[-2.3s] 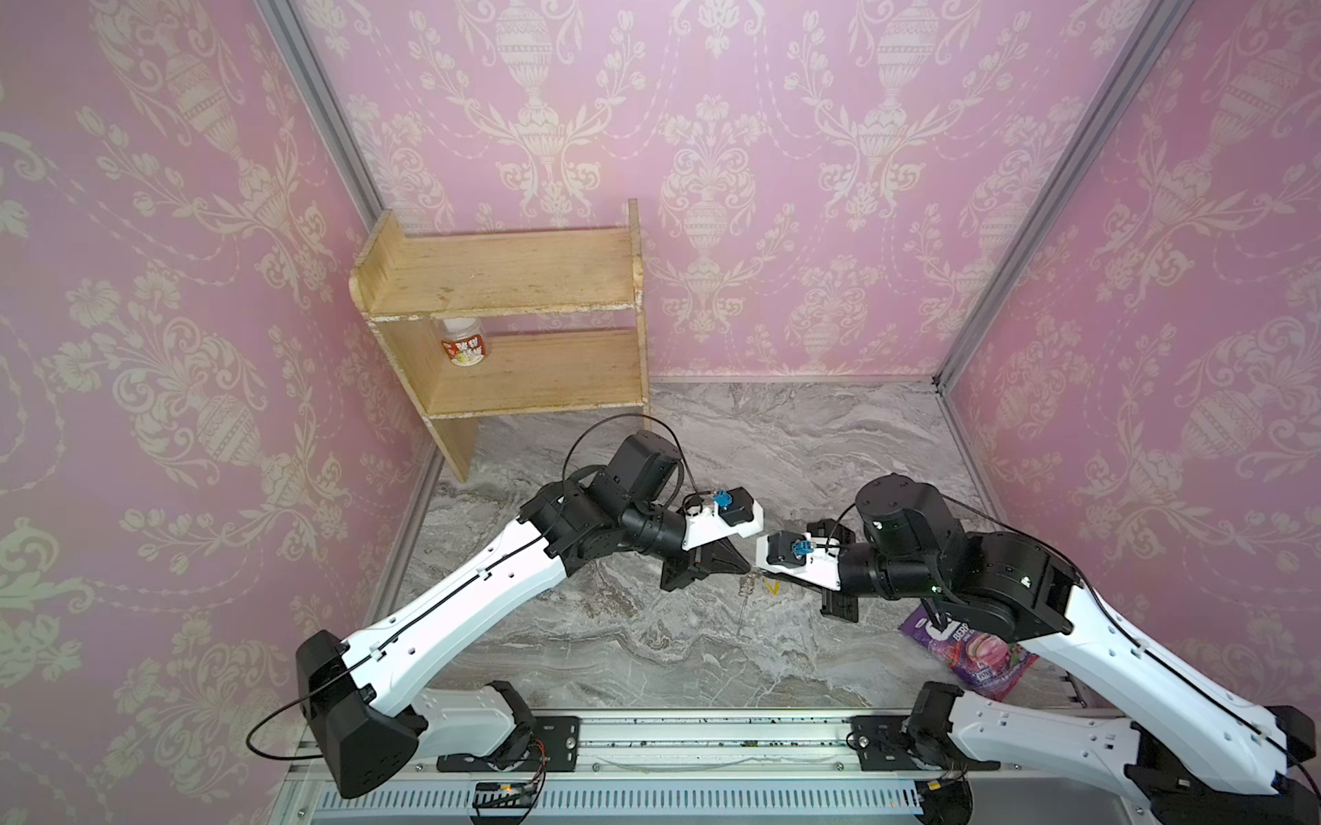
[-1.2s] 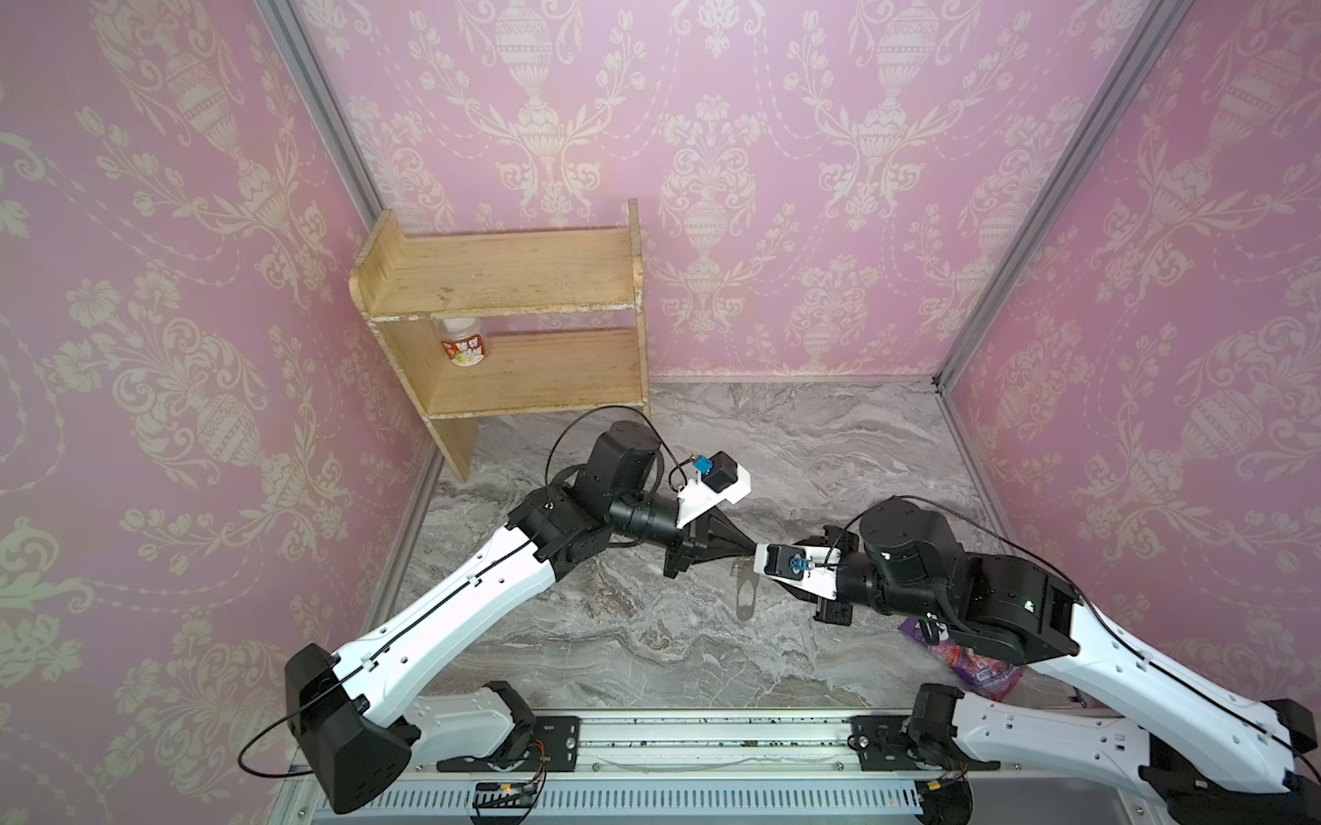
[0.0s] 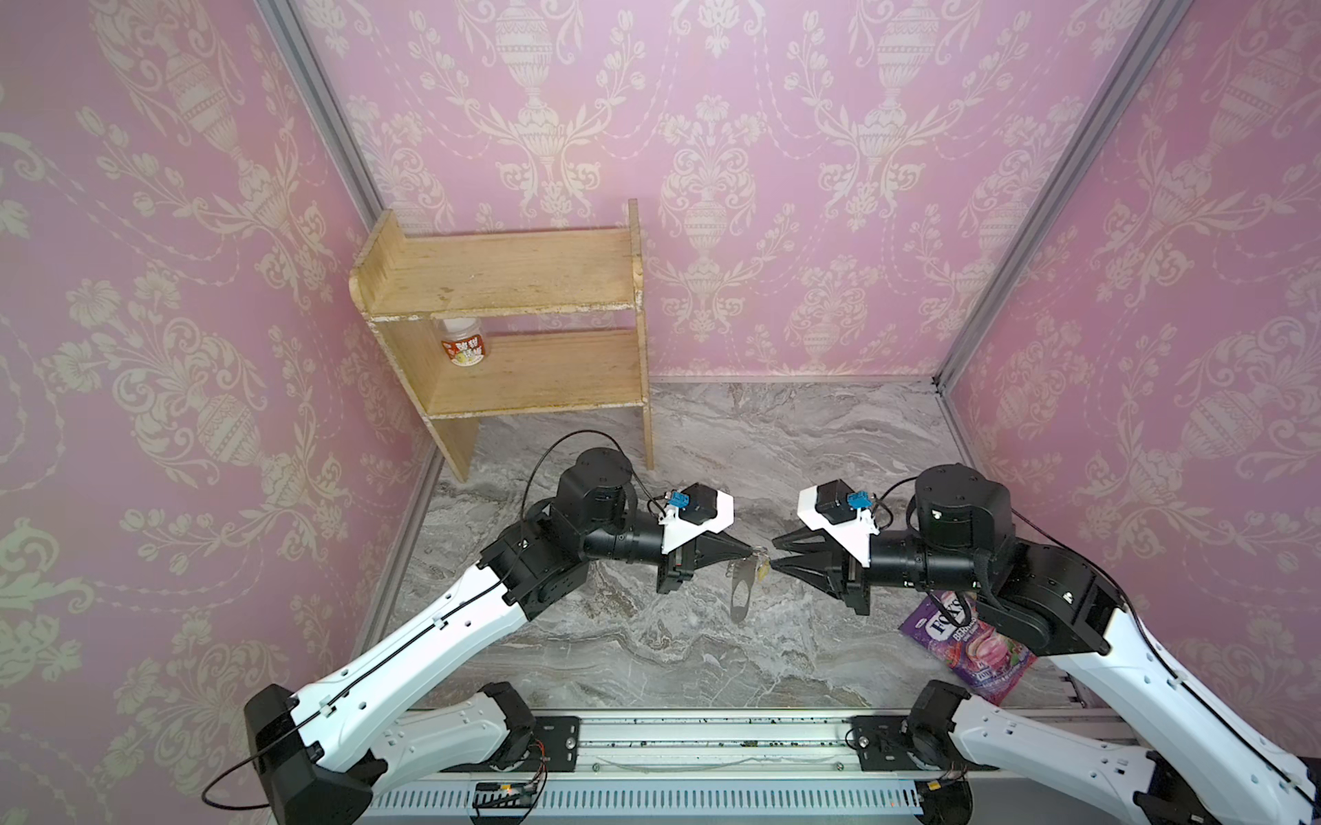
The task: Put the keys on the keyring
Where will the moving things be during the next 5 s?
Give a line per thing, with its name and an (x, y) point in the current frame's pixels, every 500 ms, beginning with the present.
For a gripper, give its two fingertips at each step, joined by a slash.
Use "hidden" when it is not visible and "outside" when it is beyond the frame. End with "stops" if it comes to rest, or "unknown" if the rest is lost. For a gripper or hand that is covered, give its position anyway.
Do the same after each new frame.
robot's left gripper: (750, 552)/(750, 552) (753, 552)/(753, 553) (752, 557)/(752, 557) (754, 558)/(754, 559) (756, 528)/(759, 568) (766, 540)/(768, 562) (768, 544)/(768, 551) (768, 543)/(768, 544) (768, 538)/(768, 539) (765, 534)/(765, 535) (770, 527)/(770, 527)

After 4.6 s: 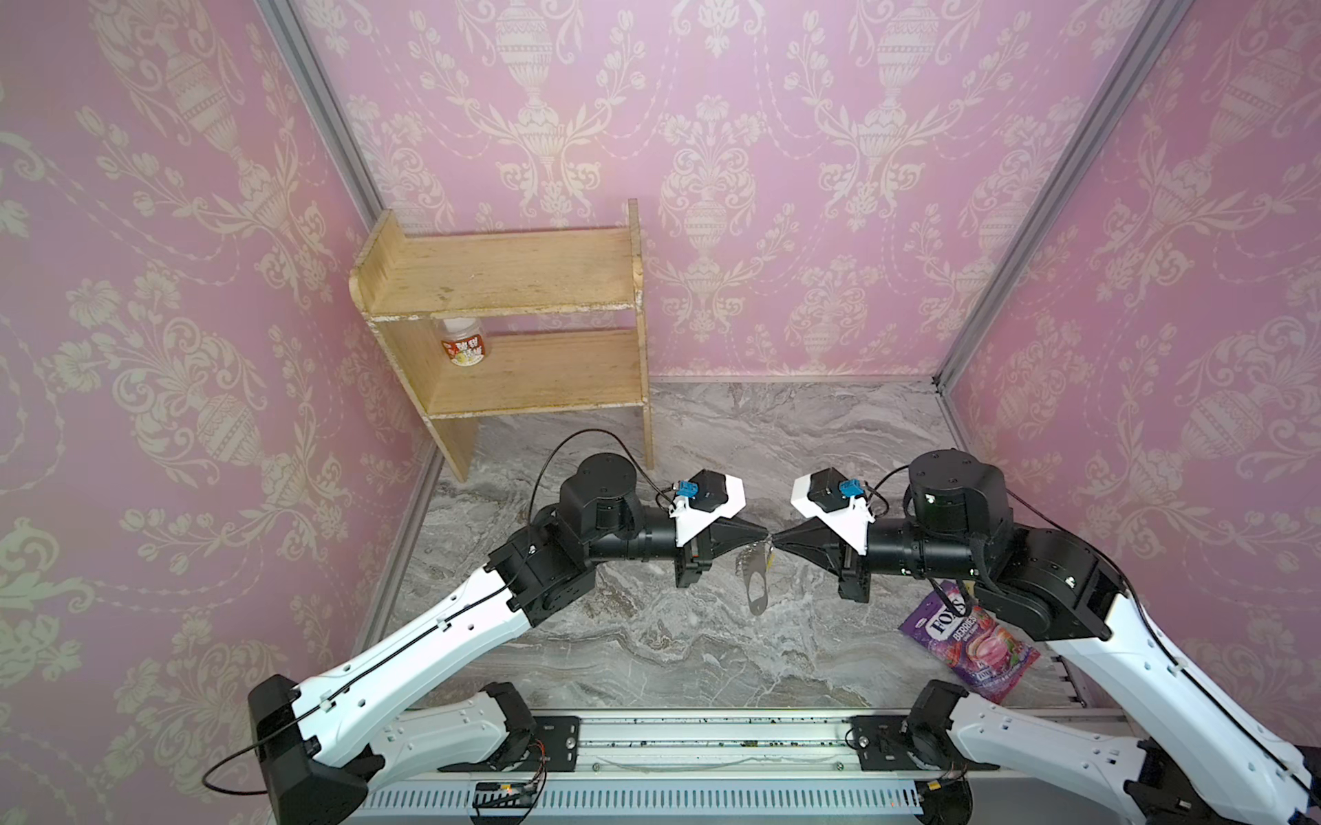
grey metal plate with keyrings: (755, 575) (762, 571) (764, 569) (768, 557) (768, 557) (762, 554) (751, 549) (745, 543) (752, 543) (761, 549) (767, 556)
key with yellow tag: (768, 555) (774, 549) (776, 547) (782, 532) stops
robot's left gripper: (766, 533)/(766, 534) (772, 526)/(772, 527) (774, 523)/(774, 524) (776, 513)/(776, 513) (776, 513)/(777, 514) (777, 512)/(777, 513) (775, 511)/(775, 512) (777, 498)/(777, 499) (780, 498)/(780, 499) (777, 503)/(777, 503) (777, 509)/(777, 510)
robot's right gripper: (774, 542)/(774, 541) (781, 538)/(781, 538) (782, 539)/(783, 534) (786, 555)/(792, 533) (789, 540)/(795, 518) (782, 523)/(783, 522) (778, 524)/(778, 524) (772, 514)/(772, 513) (778, 549)/(784, 526) (791, 533)/(797, 510) (779, 516)/(780, 508)

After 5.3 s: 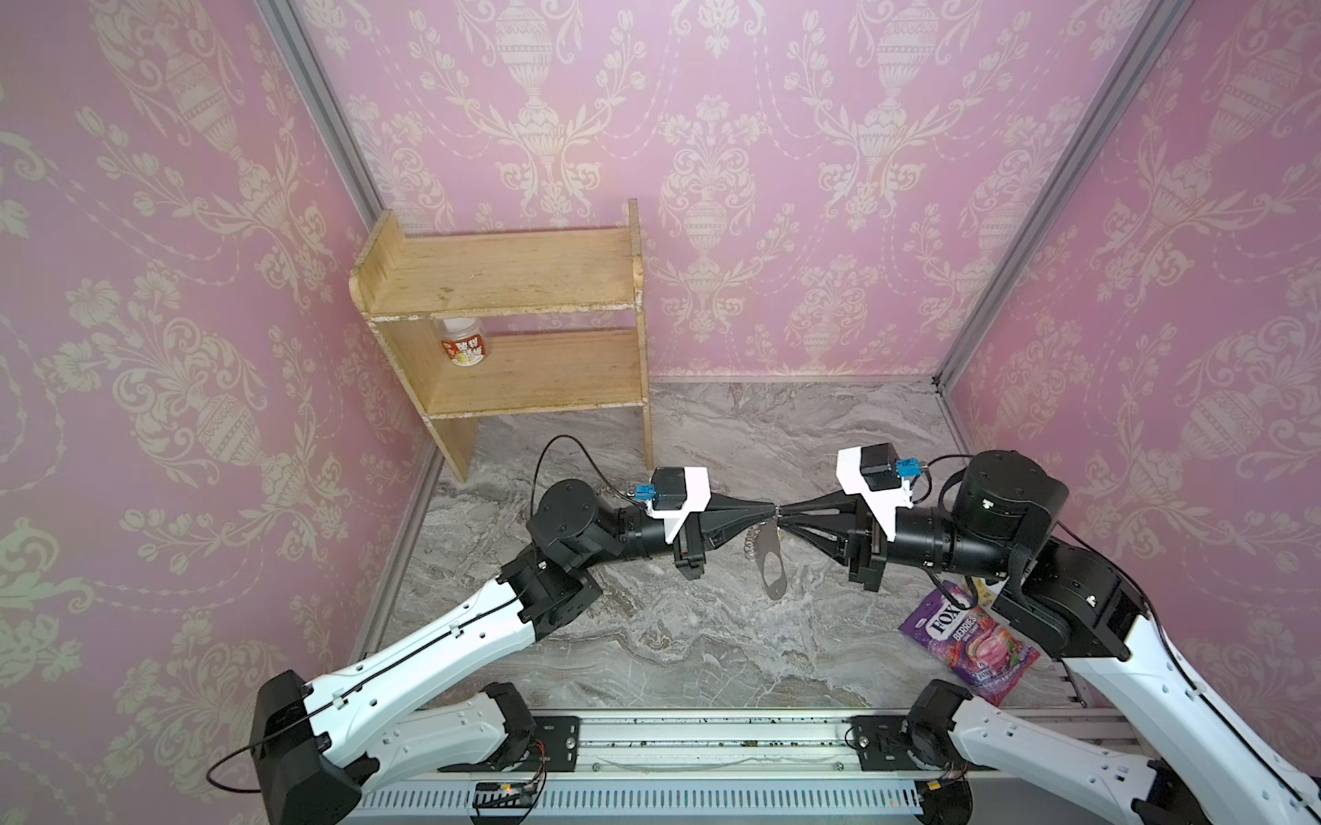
key with yellow tag: (778, 528) (778, 528) (784, 534) (795, 540) (799, 546) (800, 543) (799, 541) (800, 542) (793, 540) (790, 527) (789, 511)
robot's left gripper: (774, 509)/(774, 510) (774, 508)/(774, 508) (770, 490)/(777, 525) (770, 493)/(779, 531) (784, 511)/(788, 542) (790, 530)/(790, 532) (791, 526)/(792, 527) (790, 520)/(790, 521) (786, 513)/(786, 514) (787, 500)/(787, 500) (782, 483)/(782, 484)
robot's right gripper: (778, 519)/(780, 512) (776, 520)/(777, 515) (784, 522)/(784, 521) (794, 526)/(794, 526) (798, 532)/(798, 531) (799, 530)/(799, 530) (804, 528)/(804, 527) (807, 529)/(807, 528) (797, 529)/(797, 528) (778, 525)/(778, 524) (781, 559)/(788, 533)

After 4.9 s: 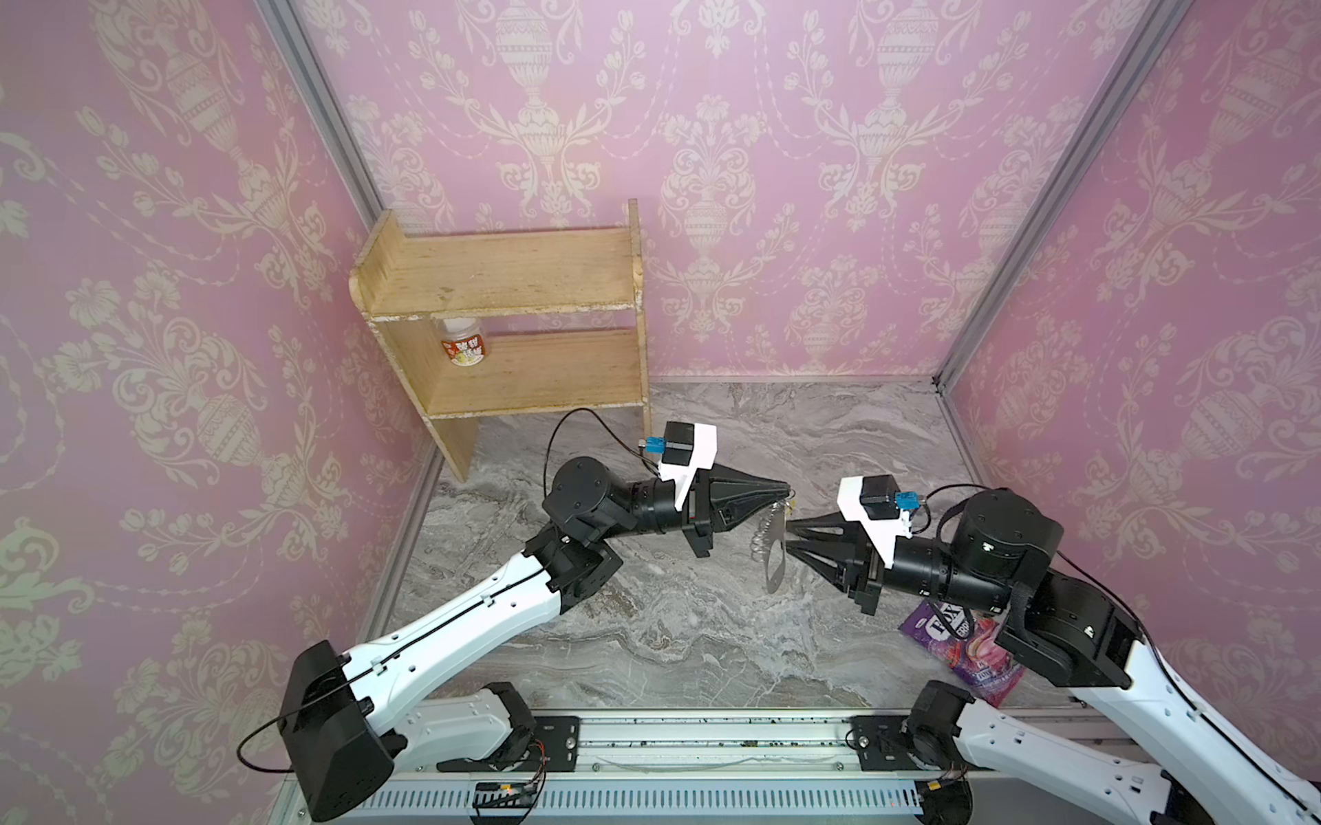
robot's right gripper: (780, 542)/(784, 526) (812, 553)/(821, 521) (791, 513)/(798, 491) (780, 499)/(781, 498) (783, 517)/(789, 493) (781, 537)/(784, 515) (777, 531)/(777, 531) (791, 530)/(791, 527) (774, 527)/(777, 511) (769, 525)/(769, 524) (795, 519)/(795, 518)

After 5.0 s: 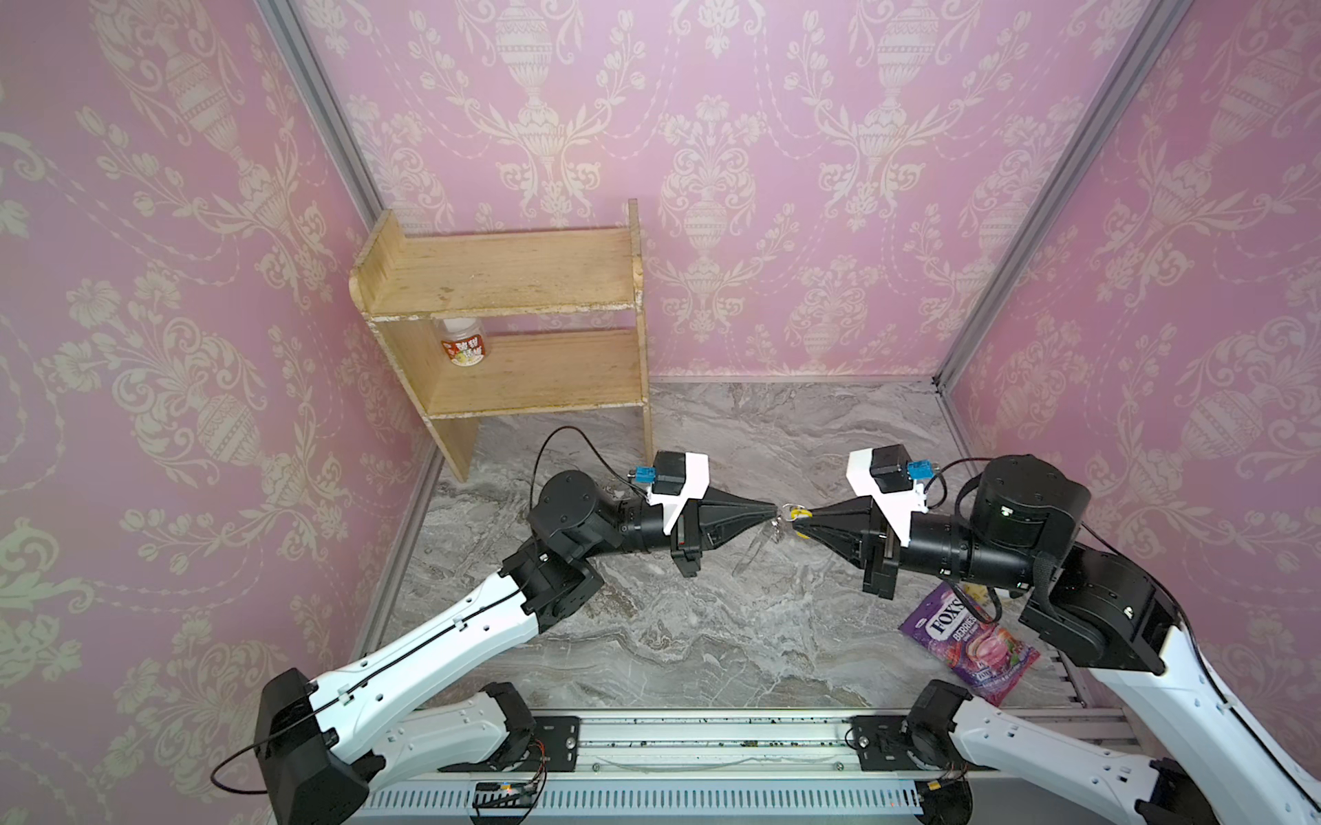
grey metal plate with keyrings: (762, 542) (766, 549) (741, 559) (700, 557) (712, 544) (745, 561) (757, 567) stops
key with yellow tag: (799, 514) (803, 511) (751, 518) (702, 511) (739, 549) (793, 580) (815, 596) stops
robot's left gripper: (773, 509)/(773, 510) (751, 489)/(763, 540) (709, 494)/(731, 552) (671, 511)/(702, 562) (655, 507)/(692, 556) (648, 501)/(692, 544) (645, 497)/(693, 536) (639, 493)/(689, 529) (579, 481)/(636, 495) (524, 491)/(581, 496) (510, 502)/(562, 502)
robot's right gripper: (795, 519)/(795, 518) (798, 518)/(798, 517) (756, 525)/(756, 524) (705, 517)/(705, 516) (732, 543)/(733, 543) (790, 575)/(790, 575) (813, 592)/(814, 592) (815, 575)/(855, 577) (823, 534)/(875, 530) (838, 501)/(892, 496) (854, 487)/(907, 485)

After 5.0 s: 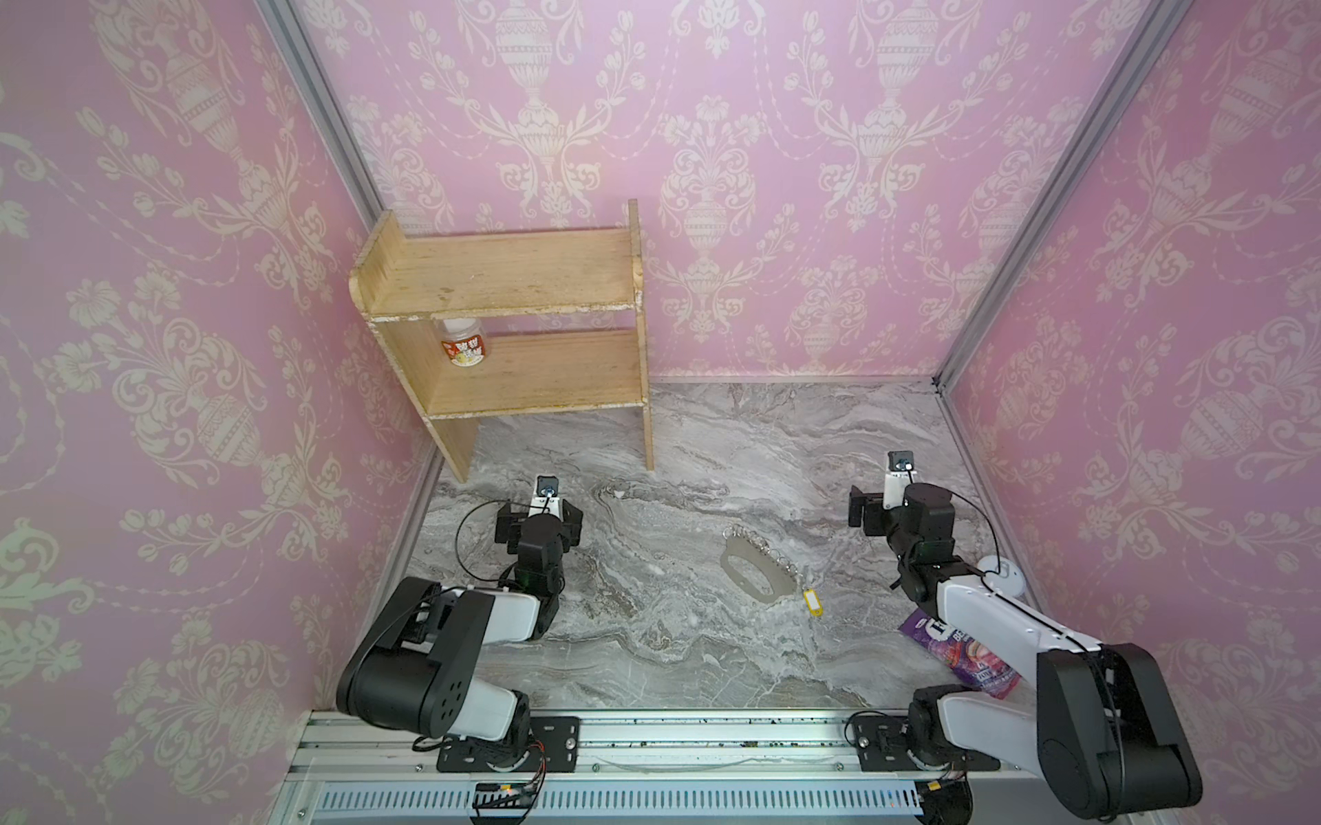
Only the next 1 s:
robot's right gripper: (854, 487)/(907, 485) (846, 490)/(897, 484) (826, 502)/(872, 494)

